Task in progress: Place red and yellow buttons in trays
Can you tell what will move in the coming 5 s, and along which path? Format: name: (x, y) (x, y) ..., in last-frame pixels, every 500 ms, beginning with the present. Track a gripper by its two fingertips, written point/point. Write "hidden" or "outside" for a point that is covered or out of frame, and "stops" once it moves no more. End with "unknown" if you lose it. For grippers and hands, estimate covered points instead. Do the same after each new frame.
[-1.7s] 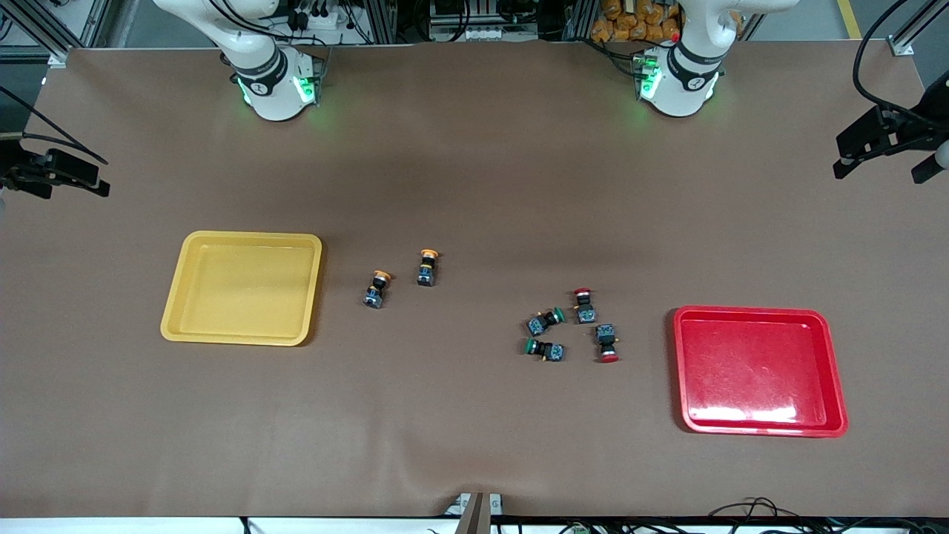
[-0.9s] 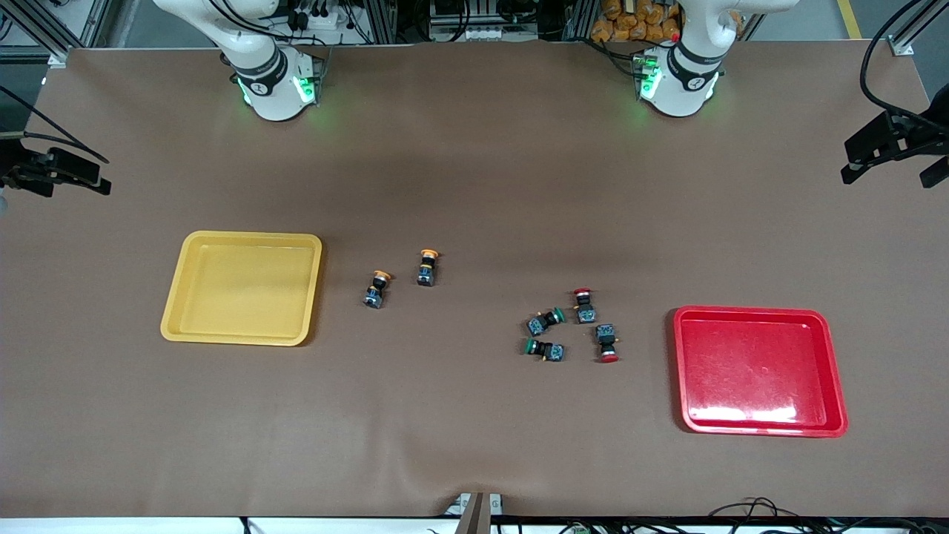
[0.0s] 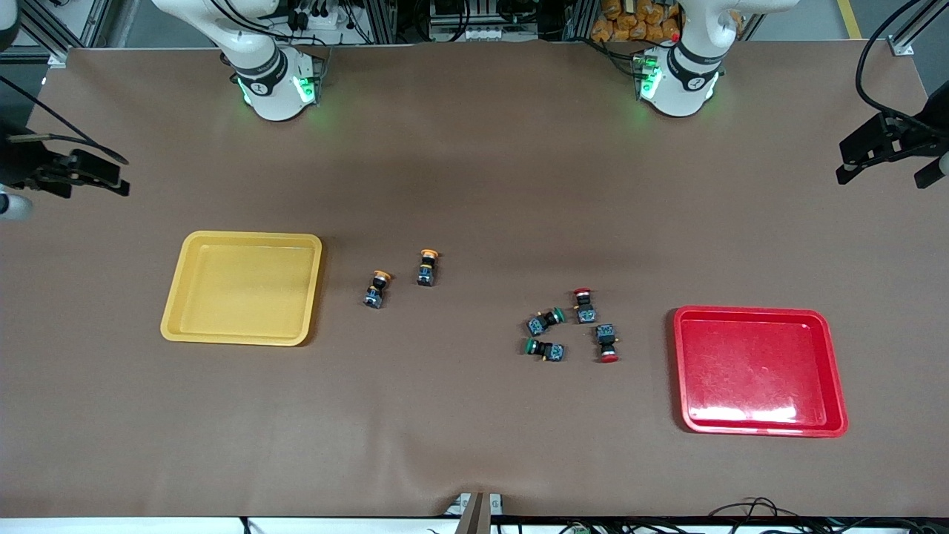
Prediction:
yellow push button: (427, 267) (427, 267) (427, 267) (427, 267) (427, 267) (427, 267) hidden hidden (342, 203) (230, 242) (227, 273)
red push button: (607, 343) (607, 343) (607, 343) (607, 343) (607, 343) (607, 343) (607, 343) (607, 343) (607, 343) (675, 341) (744, 345)
robot's left gripper: (841, 180)/(913, 183) (840, 179)/(912, 183) (814, 188)/(882, 192) (701, 247)/(755, 249) (628, 294)/(674, 295) (604, 330)/(643, 328) (597, 339)/(634, 334) (586, 336)/(619, 332) (605, 344)/(622, 343) (662, 347)/(682, 346) (750, 347)/(771, 350)
robot's right gripper: (74, 193)/(127, 190) (141, 189)/(195, 190) (264, 180)/(318, 187) (341, 202)/(392, 207) (386, 248)/(430, 252) (400, 275)/(438, 280) (418, 276)/(440, 279) (408, 264)/(422, 267) (335, 214)/(352, 218) (217, 249)/(232, 252) (226, 286)/(239, 288)

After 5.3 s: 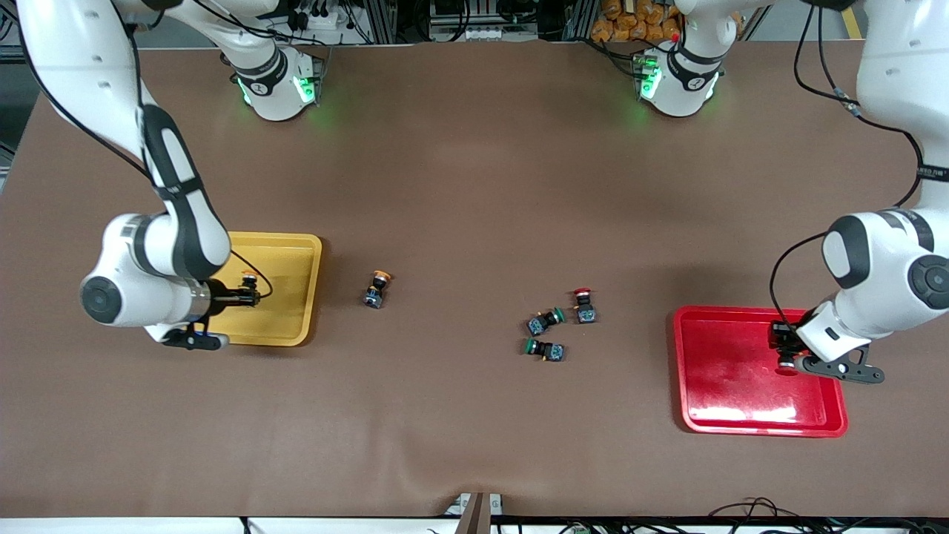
yellow push button: (377, 289) (377, 289) (377, 289) (377, 289) (377, 289) (377, 289) (377, 289) (361, 279) (250, 216) (213, 221) (208, 255)
robot's left gripper: (773, 346)/(794, 350) (770, 356)/(789, 360) (763, 356)/(799, 364) (714, 319)/(758, 323) (643, 281)/(690, 278) (603, 308)/(646, 304) (608, 314)/(650, 310) (582, 322)/(624, 320) (562, 324)/(601, 326) (580, 320)/(618, 323) (578, 317)/(616, 319)
robot's right gripper: (244, 296)/(257, 297) (246, 301)/(269, 301) (201, 272)/(241, 269) (224, 226)/(273, 228) (289, 242)/(336, 245) (340, 294)/(379, 297) (355, 298)/(386, 301) (360, 292)/(373, 295) (260, 234)/(277, 237) (133, 229)/(149, 229) (172, 278)/(186, 278)

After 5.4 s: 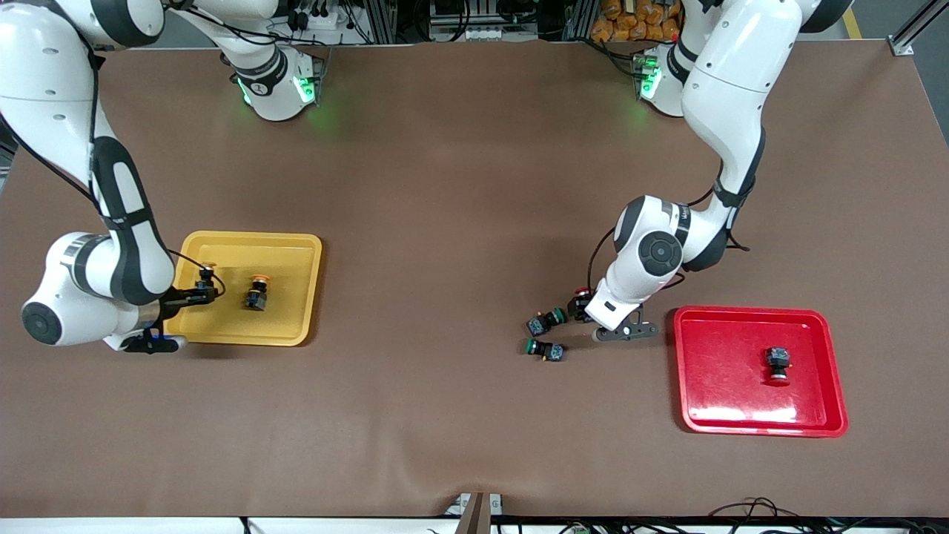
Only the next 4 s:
red push button: (584, 306) (598, 307) (681, 314) (750, 330) (734, 349) stops
robot's left gripper: (576, 317)/(609, 314) (592, 318)/(608, 317) (673, 329)/(692, 330) (741, 338)/(760, 342) (724, 358)/(742, 361) (722, 363)/(751, 369) (749, 343)/(797, 354) (796, 257)/(856, 267) (834, 180)/(901, 186)
robot's right gripper: (203, 293)/(215, 292) (200, 294)/(222, 293) (141, 277)/(181, 273) (72, 226)/(121, 220) (69, 230)/(121, 224) (73, 224)/(126, 217) (66, 222)/(119, 217) (62, 221)/(116, 217) (69, 228)/(120, 224)

